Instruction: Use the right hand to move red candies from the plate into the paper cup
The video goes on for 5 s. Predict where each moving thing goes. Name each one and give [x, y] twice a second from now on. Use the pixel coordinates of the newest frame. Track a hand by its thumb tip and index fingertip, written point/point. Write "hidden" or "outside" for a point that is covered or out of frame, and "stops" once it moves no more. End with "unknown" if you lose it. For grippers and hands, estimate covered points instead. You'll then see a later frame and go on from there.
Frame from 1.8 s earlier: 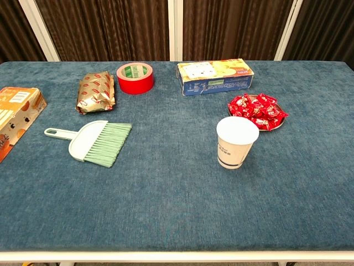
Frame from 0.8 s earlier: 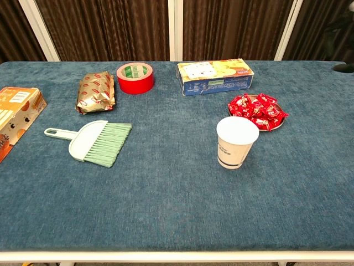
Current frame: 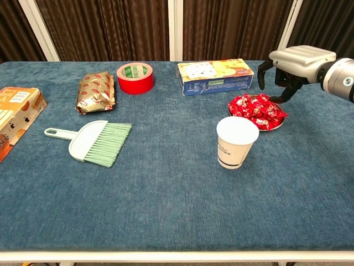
red wrapped candy: [252, 108] [252, 108] [252, 108] [251, 109] [250, 107] [245, 96] [240, 104] [244, 128] [240, 146] stops
right robot hand: [270, 99]/[262, 89] [266, 103]/[256, 93] [262, 110]/[251, 99] [256, 112]/[251, 103] [252, 110]/[250, 104] [247, 98]/[246, 92] [245, 105]/[243, 99] [256, 116]/[251, 104] [271, 103]/[266, 87] [290, 108]/[282, 97] [287, 113]/[275, 103]

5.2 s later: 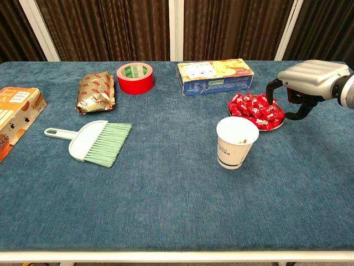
red wrapped candy: [272, 115] [272, 115] [270, 115] [268, 109] [255, 90] [240, 125] hidden hidden hidden hidden hidden
right robot hand: [285, 115]/[270, 104] [279, 120]/[267, 111] [273, 120]/[266, 111] [270, 112]/[265, 105] [257, 96]/[251, 86] [252, 123]/[243, 109] [261, 117]/[254, 103] [278, 104]/[272, 92] [277, 106]/[269, 97] [275, 109]/[266, 101] [270, 114]/[263, 105]

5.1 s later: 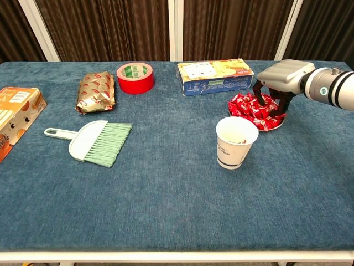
red wrapped candy: [268, 109] [267, 109] [259, 102] [248, 111] [239, 131] [237, 137] stops
red wrapped candy: [258, 101] [258, 101] [258, 101] [258, 101] [258, 101] [258, 101] [258, 101] [258, 101] [258, 102] [258, 102] [255, 94]
right robot hand: [269, 114]/[263, 105] [269, 112]/[268, 104] [261, 106]/[261, 98] [251, 115]/[252, 106] [249, 126]/[241, 112] [261, 105]/[253, 90] [271, 102]/[265, 92] [261, 105]/[252, 95] [262, 109]/[254, 99] [261, 110]/[254, 99] [255, 100]/[253, 91]

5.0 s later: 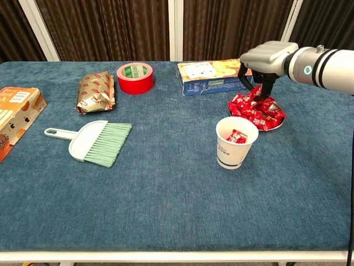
red wrapped candy: [255, 93] [244, 100] [235, 132] [230, 142] stops
right robot hand: [255, 99]/[253, 90] [243, 108]/[240, 97] [247, 124]/[237, 108] [258, 113]/[246, 97] [265, 109]/[258, 96] [256, 109]/[252, 96] [257, 108]/[255, 95] [256, 111]/[255, 98] [255, 114]/[252, 100] stops

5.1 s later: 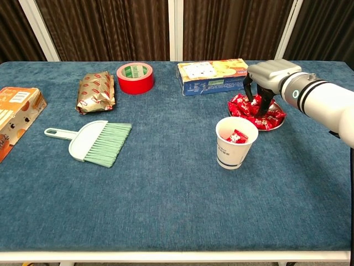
red wrapped candy: [244, 108] [244, 108] [244, 108] [245, 109] [245, 110] [246, 110] [244, 100] [240, 101] [237, 118] [235, 132] [235, 136]
right robot hand: [256, 116]/[252, 102] [256, 116]/[249, 102] [252, 117]/[245, 103] [251, 117]/[244, 104] [251, 117]/[245, 105] [251, 117]/[246, 106] [247, 105]/[244, 95] [245, 107]/[241, 95] [244, 122]/[238, 110] [251, 115]/[243, 98] [266, 118]/[257, 100]

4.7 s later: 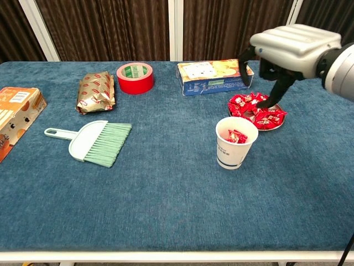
red wrapped candy: [261, 122] [261, 122] [261, 122] [261, 122] [261, 122] [259, 121] [258, 120] [257, 119] [256, 119] [256, 120] [257, 111]
right robot hand: [257, 106]/[247, 86] [272, 126]/[263, 110] [268, 127]/[259, 110] [267, 130]/[259, 114] [268, 133]/[261, 117] [265, 131]/[258, 115] [262, 130]/[255, 115] [262, 128]/[254, 113] [260, 128]/[254, 115] [258, 127]/[255, 116] [259, 117]/[258, 106]

